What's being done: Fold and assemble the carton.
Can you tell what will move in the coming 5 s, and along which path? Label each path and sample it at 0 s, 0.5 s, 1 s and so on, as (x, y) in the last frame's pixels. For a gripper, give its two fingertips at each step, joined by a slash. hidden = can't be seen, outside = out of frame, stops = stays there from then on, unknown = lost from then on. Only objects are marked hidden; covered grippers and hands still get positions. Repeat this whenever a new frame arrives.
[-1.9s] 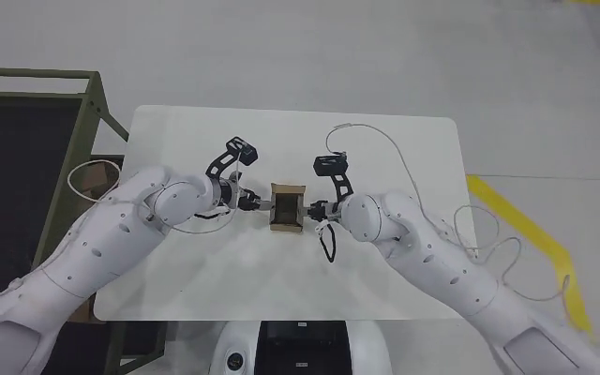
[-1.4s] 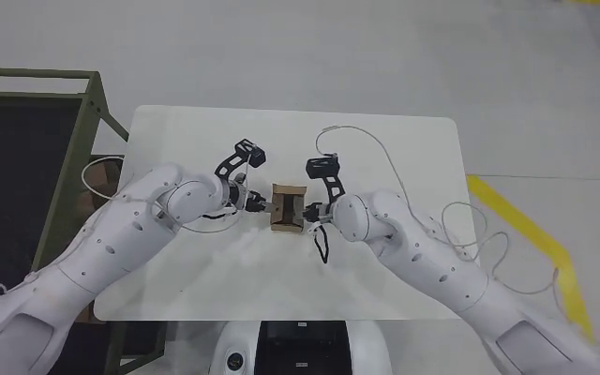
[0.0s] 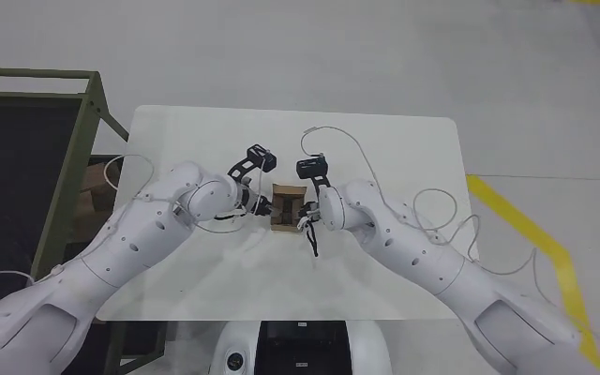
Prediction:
robot's left gripper: (244, 186)/(281, 215) (244, 186)/(281, 217) (246, 186)/(283, 218) (247, 190)/(280, 218) (246, 196)/(278, 225) (244, 190)/(282, 222) (244, 178)/(283, 211) (213, 160)/(257, 186) (197, 160)/(239, 175) stops
robot's right gripper: (291, 215)/(340, 205) (290, 215)/(340, 204) (291, 214)/(341, 203) (294, 214)/(336, 204) (292, 213)/(335, 202) (288, 215)/(337, 202) (275, 214)/(323, 201) (273, 211)/(322, 198) (273, 217)/(298, 207) (273, 210)/(287, 205) (276, 213)/(288, 209)

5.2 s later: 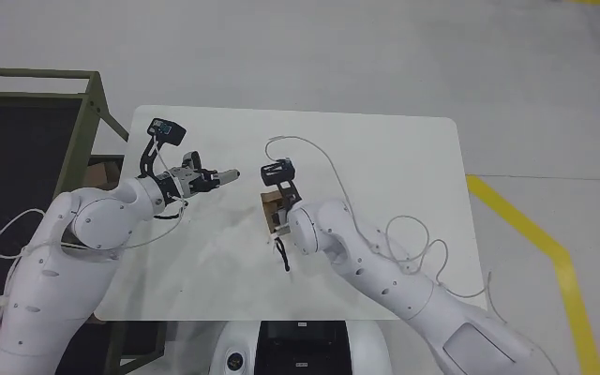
robot's left gripper: (199, 161)/(240, 175) (199, 161)/(240, 175) (199, 161)/(240, 175) (200, 160)/(241, 174) (229, 159)/(268, 172) (245, 163)/(282, 188) (253, 170)/(287, 202) (254, 176)/(287, 210) (253, 176)/(286, 209) (251, 178)/(285, 208) (248, 178)/(283, 205)
robot's right gripper: (277, 211)/(287, 208) (282, 209)/(292, 207) (288, 205)/(297, 204) (281, 199)/(302, 197) (297, 205)/(318, 203) (296, 209)/(320, 205) (297, 216)/(321, 209) (292, 227)/(329, 212) (289, 224)/(332, 209) (285, 223)/(331, 208) (285, 221)/(335, 205)

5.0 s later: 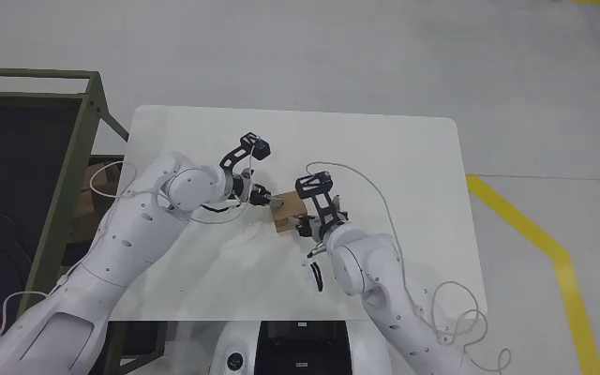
robot's right gripper: (285, 221)/(335, 205) (287, 227)/(342, 207) (274, 232)/(316, 183) (278, 243)/(310, 187) (286, 231)/(312, 180) (290, 223)/(308, 187) (291, 217)/(305, 190) stops

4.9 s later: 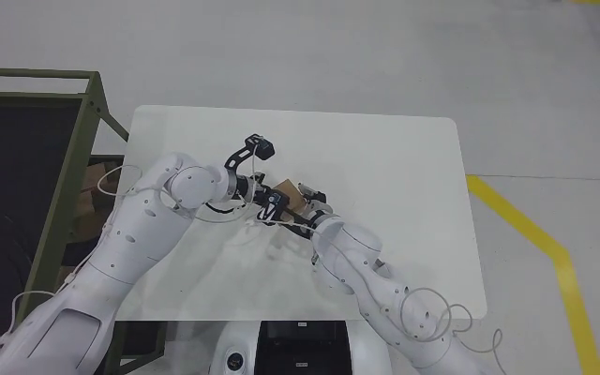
robot's right gripper: (291, 214)/(307, 187) (291, 213)/(307, 186) (290, 214)/(308, 185) (291, 214)/(309, 184) (290, 213)/(310, 182) (290, 211)/(310, 181) (288, 213)/(311, 178) (287, 213)/(311, 177) (286, 211)/(312, 176) (293, 218)/(320, 181) (288, 214)/(314, 178)

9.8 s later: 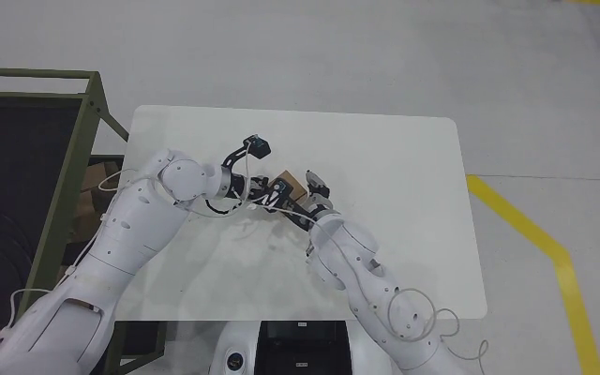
robot's right gripper: (287, 209)/(314, 175) (287, 209)/(314, 175) (287, 209)/(314, 175) (287, 207)/(311, 176) (287, 207)/(313, 175) (287, 207)/(314, 174) (286, 209)/(317, 173) (291, 200)/(328, 169) (294, 206)/(332, 172) (298, 194)/(340, 168) (297, 195)/(338, 169)

